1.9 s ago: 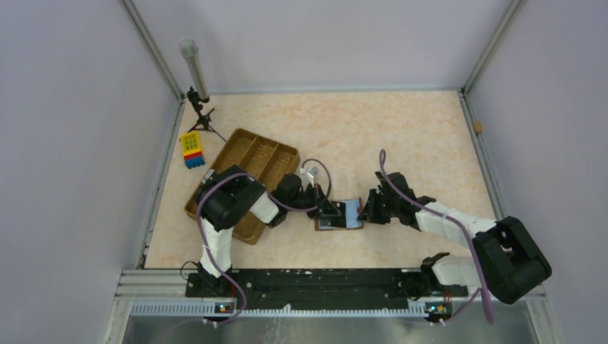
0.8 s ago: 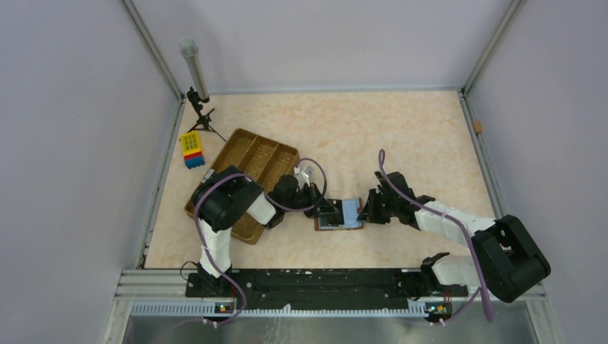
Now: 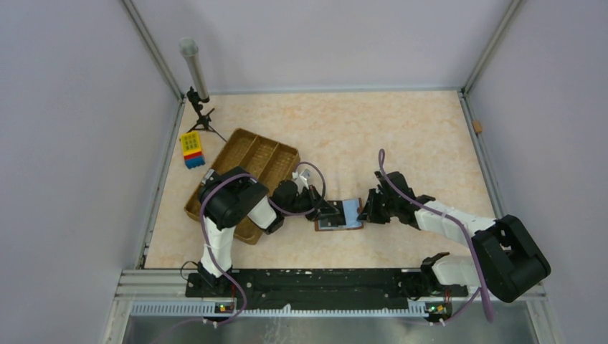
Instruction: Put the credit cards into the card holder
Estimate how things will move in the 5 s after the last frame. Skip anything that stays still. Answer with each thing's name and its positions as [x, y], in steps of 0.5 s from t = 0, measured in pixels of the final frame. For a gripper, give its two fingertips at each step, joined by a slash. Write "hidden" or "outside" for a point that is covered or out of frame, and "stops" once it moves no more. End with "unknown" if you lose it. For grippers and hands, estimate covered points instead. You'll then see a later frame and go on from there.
robot's left gripper: [339, 212]/[339, 212] [339, 213]/[339, 213] [341, 214]/[341, 214] [342, 213]/[342, 213] [342, 213]/[342, 213] [343, 213]/[343, 213] [346, 212]/[346, 212] [346, 212]/[346, 212] [346, 211]/[346, 211] [350, 210]/[351, 210] [352, 212]/[356, 210]

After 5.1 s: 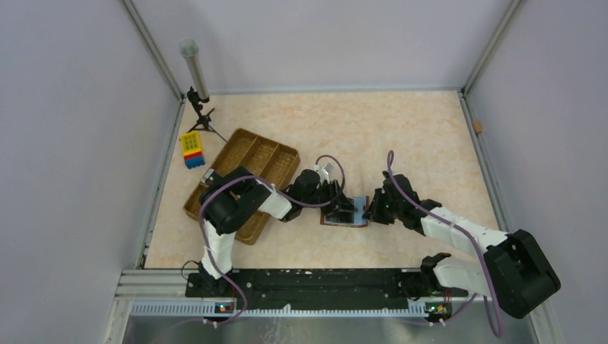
robot's left gripper: [351, 211]/[356, 209] [344, 210]/[352, 208] [340, 210]/[350, 208] [334, 211]/[342, 210] [331, 216]/[335, 215] [335, 217]/[337, 216] stops

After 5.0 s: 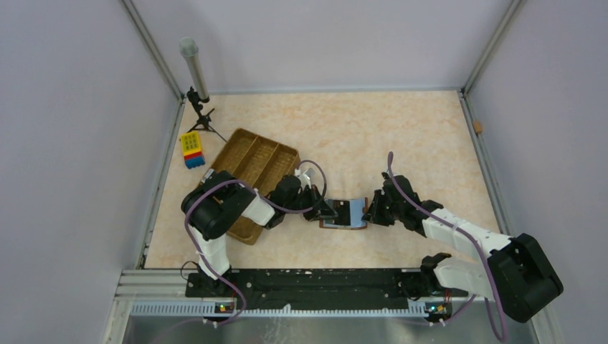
black credit card: [337, 213] [338, 213] [339, 214] [340, 214] [341, 214] [344, 214] [351, 213] [356, 213] [358, 212] [360, 212] hidden
robot's left gripper: [337, 215]/[337, 215] [338, 215]/[338, 215] [339, 216]/[339, 216] [339, 214]/[339, 214] [341, 215]/[341, 215] [346, 216]/[346, 216] [352, 215]/[352, 215] [352, 216]/[359, 215] [353, 217]/[360, 217] [341, 204]/[355, 205] [323, 211]/[340, 209]
robot's right gripper: [363, 218]/[364, 219] [363, 219]/[364, 219] [364, 219]/[364, 219] [364, 219]/[365, 219] [364, 219]/[364, 219] [364, 219]/[364, 219] [365, 219]/[367, 220] [365, 218]/[368, 219] [366, 218]/[369, 218] [372, 213]/[372, 213] [374, 200]/[374, 200]

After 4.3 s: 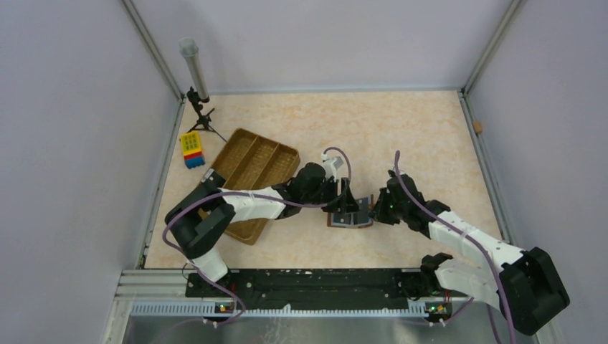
brown leather card holder: [351, 212] [350, 208] [349, 204] [348, 201] [348, 200] stops
robot's left gripper: [348, 208]/[360, 209] [322, 209]/[339, 208] [331, 210]/[343, 210] [330, 210]/[340, 210] [309, 206]/[325, 208] [309, 195]/[328, 195] [323, 201]/[342, 200] [329, 203]/[348, 200] [334, 202]/[340, 201] stops
robot's right gripper: [370, 215]/[370, 215] [375, 199]/[375, 199] [360, 198]/[363, 198] [341, 200]/[348, 199] [323, 202]/[337, 201] [346, 170]/[364, 170] [360, 196]/[372, 198] [349, 199]/[358, 201] [349, 200]/[360, 203] [346, 205]/[354, 208] [349, 203]/[350, 203]

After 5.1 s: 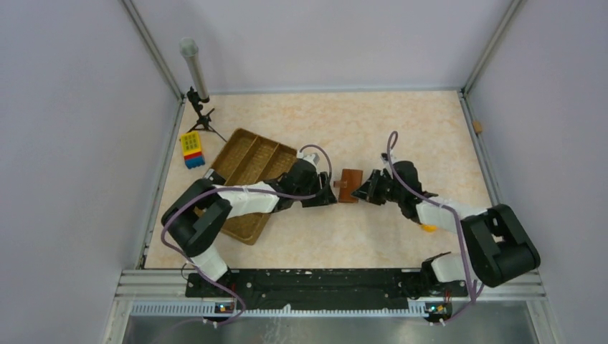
brown leather card holder: [351, 186] [345, 186] [340, 185] hidden [331, 212] [330, 215] [329, 219] [327, 218] stops
robot's left gripper: [322, 201]/[335, 200] [320, 162]/[339, 158] [326, 172]/[345, 166] [332, 175]/[334, 174] [323, 199]/[323, 199] [305, 209]/[321, 205] [310, 222]/[325, 217] [318, 221]/[328, 216] [317, 218]/[324, 215] [317, 220]/[321, 219] [321, 222]/[321, 222]
robot's right gripper: [352, 194]/[353, 194] [350, 188]/[351, 188] [339, 190]/[340, 190] [338, 195]/[340, 195] [341, 187]/[363, 182] [343, 204]/[362, 201] [333, 217]/[345, 216] [326, 219]/[334, 219] [329, 216]/[330, 216] [329, 217]/[329, 217] [333, 216]/[338, 216]

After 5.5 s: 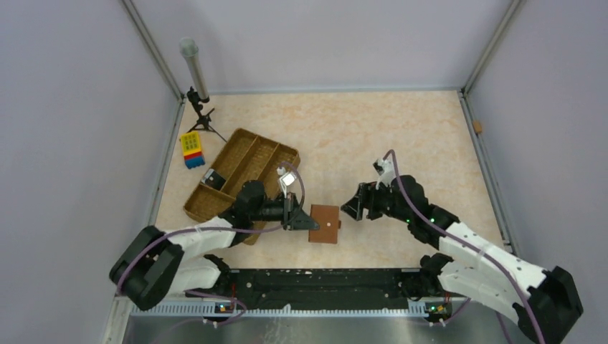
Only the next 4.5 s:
brown leather card holder: [324, 224] [319, 222] [314, 219] [311, 216] [310, 214] [310, 214] [309, 216] [309, 217] [309, 216] [315, 219]
robot's left gripper: [319, 225]/[319, 225] [312, 222]/[312, 222] [308, 219]/[308, 219] [304, 210]/[304, 210] [305, 217]/[305, 217] stops
robot's right gripper: [342, 206]/[357, 202] [334, 221]/[339, 211] [332, 229]/[332, 224] [331, 219]/[334, 215] [322, 214]/[331, 213] [325, 206]/[336, 206] [319, 213]/[329, 212] [320, 220]/[329, 219] [329, 222]/[334, 221] [333, 219]/[333, 219]

